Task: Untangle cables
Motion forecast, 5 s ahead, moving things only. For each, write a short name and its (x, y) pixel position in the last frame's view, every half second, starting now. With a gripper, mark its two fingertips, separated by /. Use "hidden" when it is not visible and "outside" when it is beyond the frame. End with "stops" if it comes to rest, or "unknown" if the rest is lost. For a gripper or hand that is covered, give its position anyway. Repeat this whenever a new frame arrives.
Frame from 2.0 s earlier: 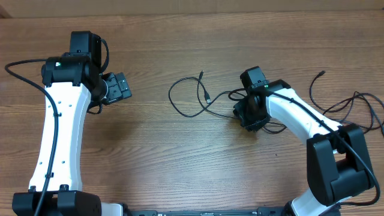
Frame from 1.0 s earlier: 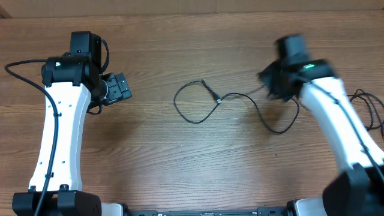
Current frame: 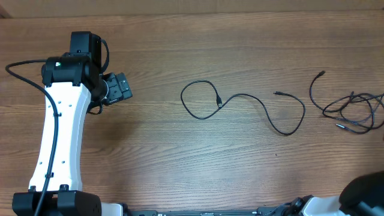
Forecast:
black cable with slim plugs: (366, 104) (350, 91) (336, 78) stops
black USB cable: (243, 107) (243, 107) (243, 107) (243, 107) (243, 107) (247, 98) (266, 73) (340, 44) (363, 60) (362, 73) (354, 84)
robot's right gripper: outside outside (359, 70)/(371, 92) (268, 80)/(296, 82) (254, 108)/(278, 106) (261, 112)/(261, 112) (304, 39)/(304, 39) outside outside outside (381, 60)/outside

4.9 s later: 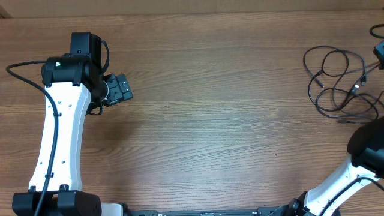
black USB cable: (354, 82) (353, 89) stops
robot's left gripper: (94, 108)/(126, 96) (95, 107)/(126, 94) (104, 87)/(136, 79) (113, 107)/(145, 104) (107, 131)/(141, 127) (101, 138)/(135, 132) (97, 145)/(131, 137) stops
robot's right gripper: outside (363, 60)/(381, 81) (297, 47)/(324, 58) (246, 66)/(276, 69) (243, 87)/(275, 90) (258, 112)/(289, 113) (262, 117)/(294, 118) (258, 117)/(289, 119) (286, 104)/(319, 110) (296, 103)/(328, 108) (298, 113)/(329, 113)

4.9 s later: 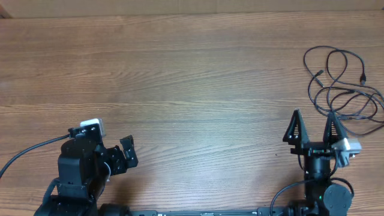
robot's left gripper: (97, 145)/(131, 138) (97, 145)/(131, 138) (97, 145)/(131, 138) (97, 145)/(131, 138) (97, 145)/(131, 138) (96, 135)/(129, 129) (97, 120)/(130, 120) (107, 126)/(138, 127) stops
robot's right gripper: (299, 112)/(330, 113) (282, 119)/(313, 120) (279, 120)/(311, 120) stops

